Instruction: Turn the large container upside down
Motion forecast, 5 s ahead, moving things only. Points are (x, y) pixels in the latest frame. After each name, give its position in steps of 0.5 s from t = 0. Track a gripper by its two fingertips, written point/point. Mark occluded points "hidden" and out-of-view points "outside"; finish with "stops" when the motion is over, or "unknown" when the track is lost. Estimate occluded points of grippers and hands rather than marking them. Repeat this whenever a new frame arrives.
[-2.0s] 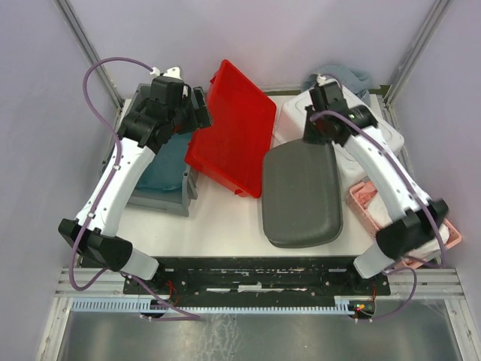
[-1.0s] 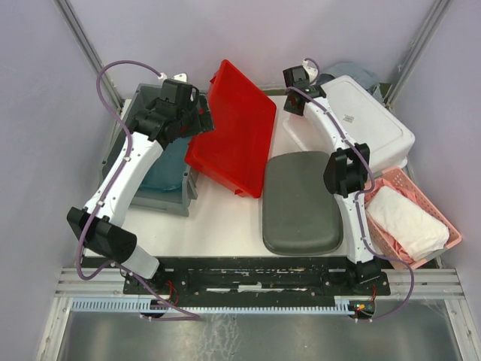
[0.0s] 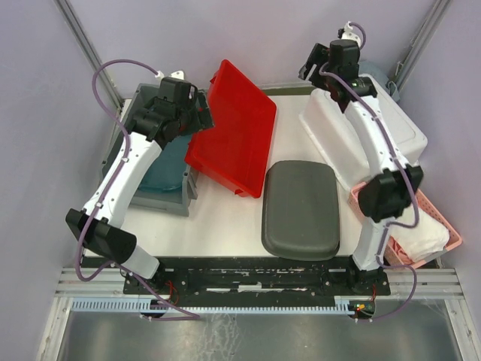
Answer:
red plastic bin: (231, 129) (231, 129) (231, 129) (231, 129) (231, 129) (230, 127) (219, 96) (233, 103) (252, 115) (263, 126) (255, 131)
robot's left gripper: (186, 129)/(211, 122) (184, 122)/(207, 117) (173, 126)/(195, 118) (184, 144)/(198, 132) (196, 138)/(205, 126) (196, 134)/(205, 122) (185, 120)/(194, 108) (184, 119)/(193, 107) (184, 119)/(194, 107) (191, 123)/(202, 111) (202, 124)/(215, 114)
robot's right gripper: (300, 72)/(319, 80) (282, 139)/(304, 144) (225, 124)/(249, 128) (205, 108)/(225, 119) (203, 118)/(214, 126) (202, 122)/(203, 123) (208, 82)/(209, 84) (237, 90)/(236, 91) (265, 108)/(264, 119) (271, 129)/(285, 142) (293, 145)/(317, 151)

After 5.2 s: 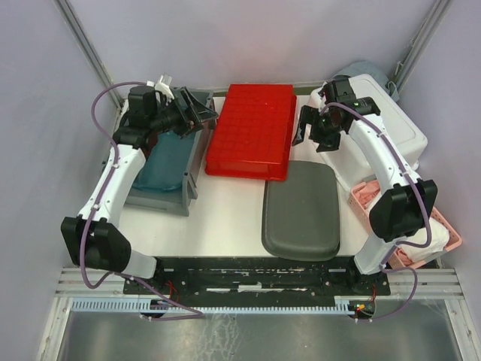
dark grey tub: (301, 210) (301, 210) (301, 210) (301, 210) (300, 210) (300, 208) (299, 207) (298, 210) (287, 229) (287, 229) (278, 228)
robot's left gripper: (204, 126)/(217, 115) (222, 142)/(243, 139) (247, 179)/(267, 186) (256, 194)/(274, 203) (253, 178)/(268, 187) (246, 165)/(261, 175) (234, 162)/(251, 169) (235, 169)/(254, 174) (235, 184)/(254, 186) (231, 175)/(250, 178) (204, 169)/(226, 166)
robot's right gripper: (293, 144)/(315, 150) (303, 159)/(306, 160) (318, 186)/(343, 186) (320, 212)/(346, 217) (311, 230)/(335, 240) (279, 238)/(302, 243) (287, 154)/(308, 161) (294, 149)/(314, 157) (301, 177)/(323, 186) (299, 199)/(323, 201) (269, 231)/(290, 222)

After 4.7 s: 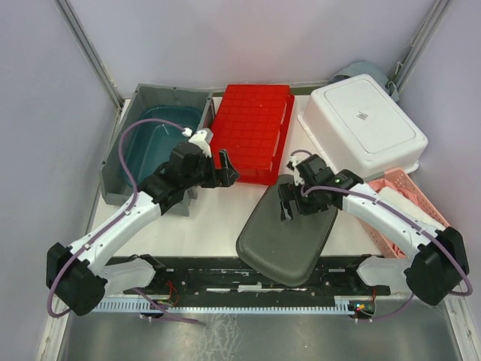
dark grey tub: (287, 229) (270, 227) (261, 226) stops
robot's left gripper: (217, 174)/(238, 174) (189, 165)/(212, 159) (183, 165)/(206, 158) (200, 172)/(223, 169) (211, 170)/(234, 169) (207, 167)/(231, 166) (215, 173)/(238, 173) (229, 180)/(250, 180) (265, 181)/(283, 184) (299, 154)/(316, 158) (214, 169)/(239, 166)
robot's right gripper: (282, 219)/(305, 213) (244, 227)/(264, 215) (240, 199)/(261, 189) (278, 196)/(302, 191) (297, 207)/(322, 203) (266, 185)/(269, 183) (280, 168)/(283, 168) (305, 182)/(308, 181) (322, 180)/(329, 180) (331, 171)/(341, 172) (266, 178)/(280, 175)

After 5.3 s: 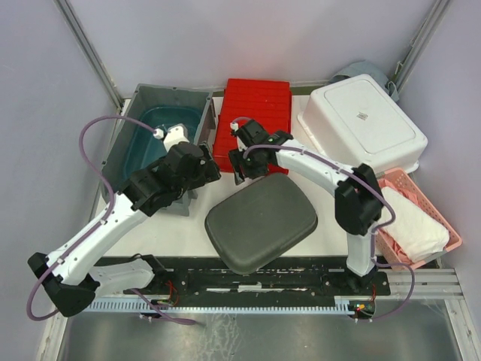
dark grey tub: (261, 223) (274, 236) (281, 241) (301, 231) (302, 230) (302, 230) (302, 230) (302, 230) (302, 230) (299, 223) (292, 206)
robot's left gripper: (193, 176)/(217, 167) (198, 197)/(222, 193) (221, 230)/(243, 231) (250, 212)/(272, 214) (219, 132)/(242, 127) (221, 143)/(242, 139) (253, 137)/(272, 135) (211, 99)/(236, 94) (171, 145)/(197, 139) (173, 154)/(198, 147) (161, 151)/(184, 141)
robot's right gripper: (237, 182)/(252, 177) (272, 197)/(289, 193) (288, 164)/(311, 161) (300, 163)/(323, 161) (297, 159)/(320, 158) (304, 159)/(329, 158) (306, 158)/(331, 158) (297, 164)/(321, 163) (295, 218)/(318, 214) (286, 211)/(307, 207) (271, 184)/(292, 179)

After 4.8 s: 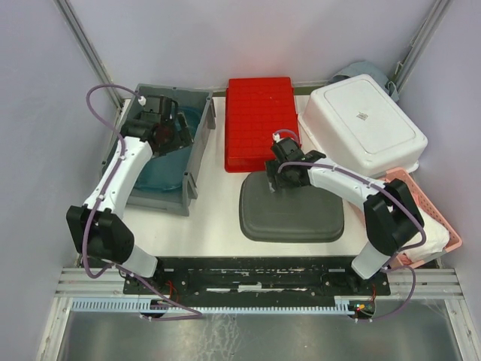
grey crate: (157, 149) (160, 150) (167, 153) (174, 158) (176, 159) (171, 162) (165, 165) stops
translucent teal tub: (162, 148) (164, 150) (170, 153) (176, 157) (177, 158) (170, 158) (156, 129) (172, 94) (233, 97) (248, 122) (252, 135)
robot's left gripper: (166, 153)/(189, 144) (160, 163)/(182, 156) (177, 174)/(200, 170) (186, 183)/(206, 185) (193, 188)/(211, 196) (203, 186)/(209, 190) (199, 151)/(202, 152) (209, 96)/(211, 98) (245, 87)/(247, 87) (251, 97)/(252, 96) (233, 93)/(233, 92)
robot's right gripper: (274, 189)/(295, 185) (275, 171)/(298, 166) (277, 170)/(300, 165) (275, 170)/(298, 166) (272, 171)/(294, 167) (272, 171)/(294, 167) (266, 148)/(289, 145) (281, 118)/(305, 120) (302, 104)/(325, 111) (305, 102)/(329, 106) (316, 110)/(342, 115)

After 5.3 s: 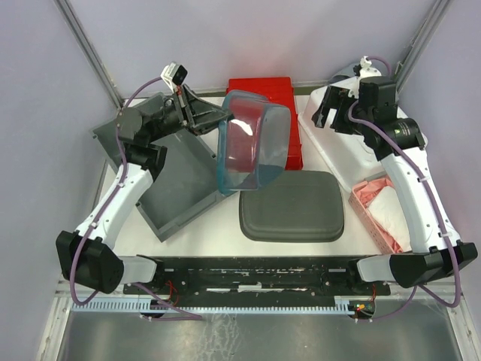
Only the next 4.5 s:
grey crate: (163, 166) (163, 166) (163, 166) (163, 166) (163, 166) (163, 166) (163, 166) (163, 166) (163, 166) (160, 144)
translucent teal tub: (253, 141) (244, 125) (213, 72) (209, 46) (209, 40) (213, 37) (242, 27) (271, 28) (278, 56) (288, 66)
robot's left gripper: (232, 113)/(231, 112) (219, 101)/(217, 100) (184, 56)/(182, 55) (178, 38)/(176, 38) (175, 40)/(173, 40) (169, 56)/(166, 56) (177, 99)/(170, 92) (179, 139)/(192, 122) (190, 141)/(205, 129) (197, 134)/(198, 134)
robot's right gripper: (315, 116)/(341, 121) (303, 110)/(325, 120) (282, 84)/(277, 106) (249, 78)/(236, 97) (267, 49)/(246, 62) (259, 37)/(255, 38) (271, 30)/(269, 31) (312, 22)/(309, 23) (313, 54)/(311, 55) (320, 62)/(319, 63)

